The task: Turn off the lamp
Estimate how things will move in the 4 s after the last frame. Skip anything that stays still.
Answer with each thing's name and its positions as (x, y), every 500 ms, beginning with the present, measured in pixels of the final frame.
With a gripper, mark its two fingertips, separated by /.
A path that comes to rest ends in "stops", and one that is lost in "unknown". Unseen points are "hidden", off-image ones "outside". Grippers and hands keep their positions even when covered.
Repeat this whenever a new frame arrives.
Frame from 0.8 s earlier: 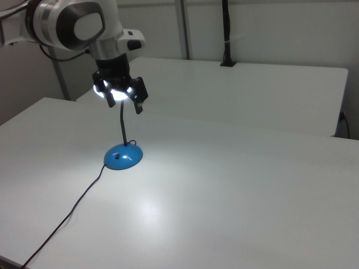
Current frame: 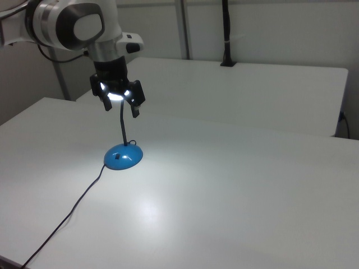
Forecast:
gripper: (136, 116)/(111, 110) (125, 134)/(97, 133) (117, 152)/(108, 151) (115, 157)/(115, 157) (117, 156)/(117, 156) (116, 159)/(115, 159) (112, 169)/(112, 169) (110, 161)/(99, 159) (131, 125)/(107, 121)

